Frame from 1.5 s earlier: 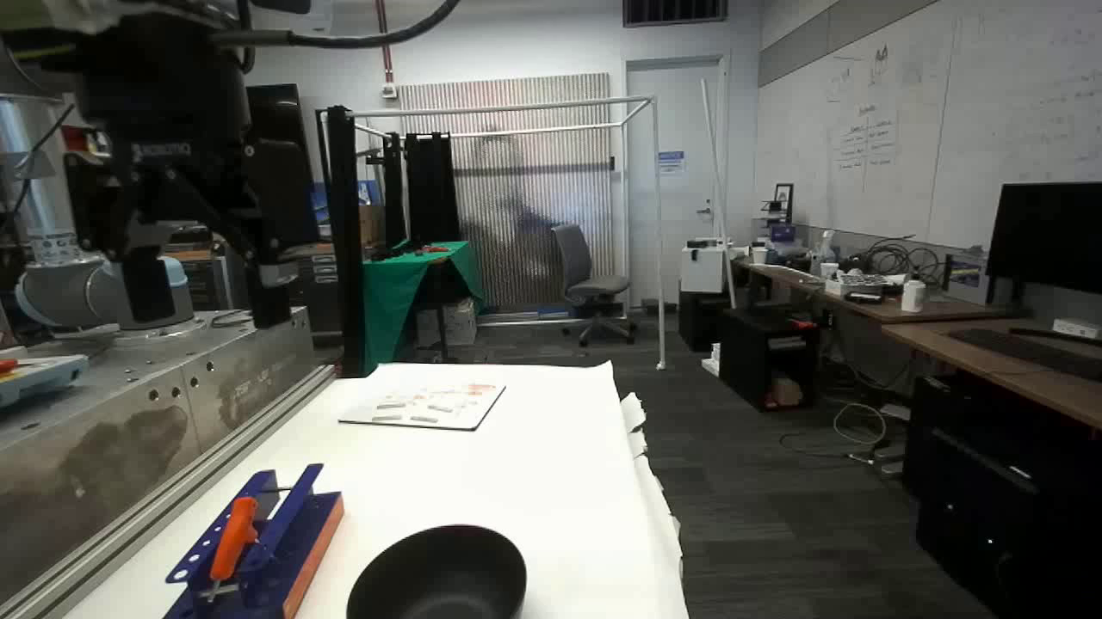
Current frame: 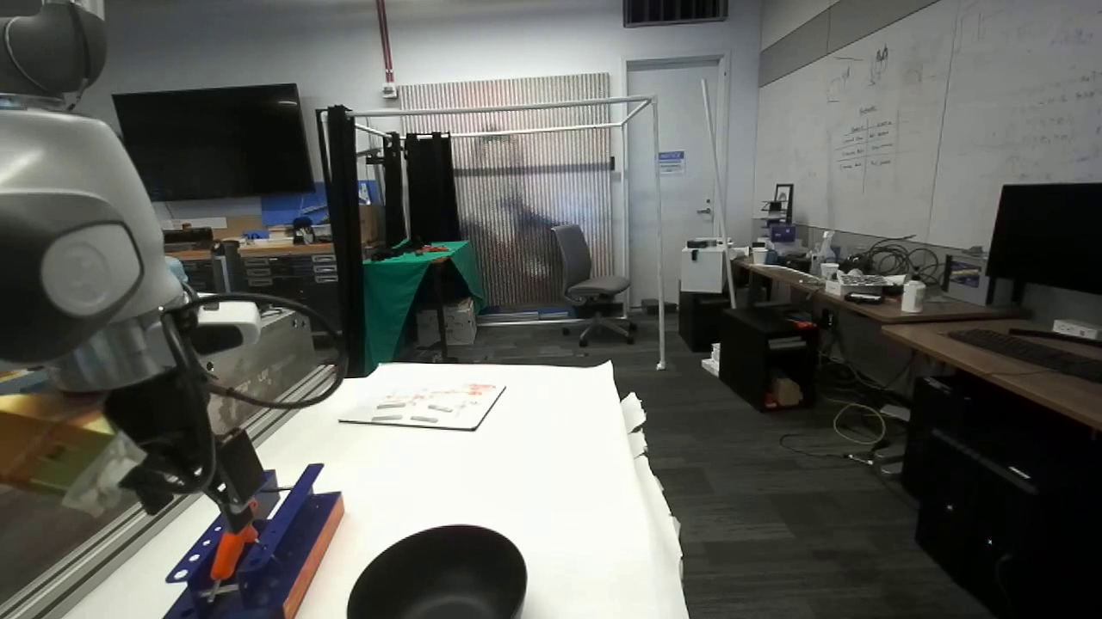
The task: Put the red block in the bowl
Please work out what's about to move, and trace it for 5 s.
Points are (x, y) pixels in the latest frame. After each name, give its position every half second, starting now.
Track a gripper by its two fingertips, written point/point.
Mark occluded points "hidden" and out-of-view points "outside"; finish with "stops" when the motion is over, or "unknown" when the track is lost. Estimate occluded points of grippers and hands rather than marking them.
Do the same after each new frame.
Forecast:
orange T-handle hex key: (238, 540) (233, 543) (217, 540) (261, 506) (304, 472) (337, 465) (329, 538) hidden hidden hidden hidden
black bowl: (437, 583) (437, 583) (437, 583) (437, 583) (437, 583) (437, 583) (427, 584) (398, 586) stops
gripper: (236, 525)/(159, 508) (254, 550)/(214, 538) (235, 538)/(220, 533) (207, 487)/(192, 481) (249, 413)/(237, 407) (345, 466)/(337, 462) (333, 566)/(325, 563) (314, 544)/(293, 539) (281, 473)/(243, 451) (239, 404)/(186, 364) (227, 403)/(168, 361)

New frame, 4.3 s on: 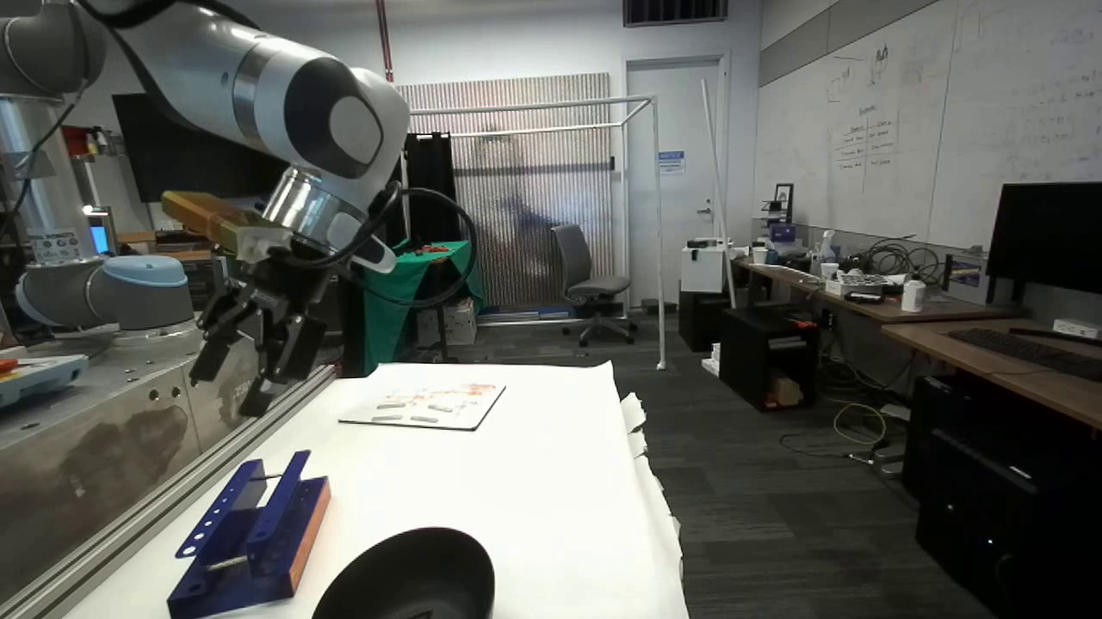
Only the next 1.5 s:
gripper: (252, 420)/(205, 386) (227, 401)/(169, 359) stops

